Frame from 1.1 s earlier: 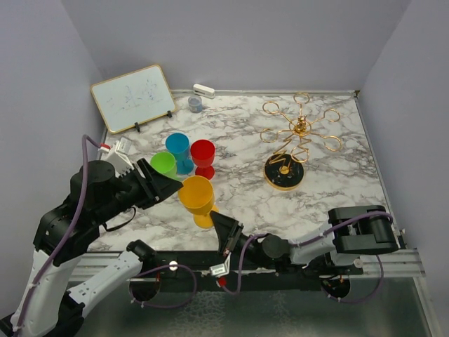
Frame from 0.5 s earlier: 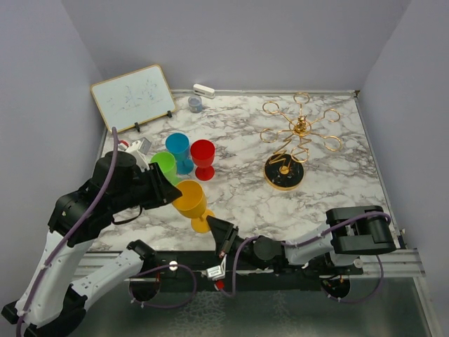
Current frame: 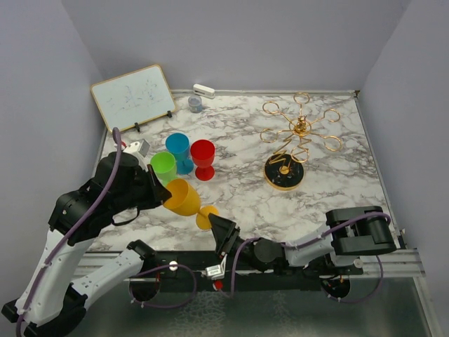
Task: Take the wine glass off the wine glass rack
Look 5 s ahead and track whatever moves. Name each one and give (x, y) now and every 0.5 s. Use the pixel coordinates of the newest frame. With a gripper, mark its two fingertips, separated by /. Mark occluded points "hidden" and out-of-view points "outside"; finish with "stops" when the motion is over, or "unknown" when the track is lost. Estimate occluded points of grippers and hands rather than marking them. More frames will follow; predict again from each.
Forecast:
yellow plastic wine glass: (188, 201) (188, 181) (193, 180) stops
robot's left gripper: (170, 194)/(170, 194) (169, 177)/(169, 177) (177, 174)/(177, 174) (178, 171)/(178, 171) (177, 170)/(183, 170) (170, 157)/(179, 155) (141, 158)/(151, 155) (126, 159)/(136, 155) (118, 168)/(128, 164) (118, 171)/(127, 168) (120, 171)/(130, 167)
robot's right gripper: (207, 220)/(207, 216) (221, 230)/(221, 224) (230, 240)/(232, 232) (242, 237)/(246, 228) (245, 236)/(249, 227) (245, 235)/(250, 226) (211, 177)/(220, 166) (305, 46)/(318, 45) (353, 134)/(362, 140) (320, 169)/(341, 171) (323, 163)/(342, 172)

